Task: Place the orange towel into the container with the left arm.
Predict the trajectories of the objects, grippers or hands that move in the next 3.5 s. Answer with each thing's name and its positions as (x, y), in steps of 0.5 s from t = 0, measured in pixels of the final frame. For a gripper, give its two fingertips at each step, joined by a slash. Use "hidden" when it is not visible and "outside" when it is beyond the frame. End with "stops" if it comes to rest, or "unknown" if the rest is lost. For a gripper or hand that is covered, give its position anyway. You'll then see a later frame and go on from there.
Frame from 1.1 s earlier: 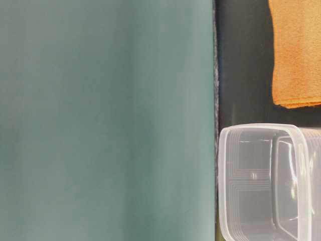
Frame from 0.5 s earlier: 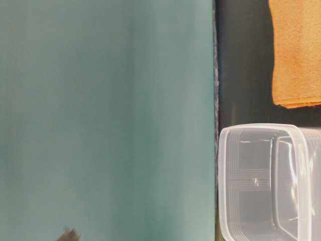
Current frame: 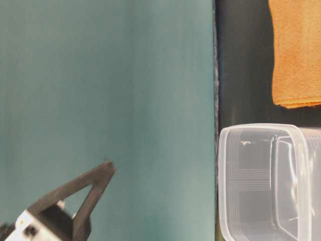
orange towel: (303, 43) (303, 43) (303, 43) (303, 40) (301, 35) (150, 102) (170, 201) (174, 202)
black robot gripper: (109, 162)/(115, 169) (175, 76)/(180, 83) (306, 26)/(308, 35) (320, 20)/(320, 35) (304, 24)/(305, 33) (134, 100)/(137, 110) (155, 202)/(159, 212) (161, 202)/(165, 211)

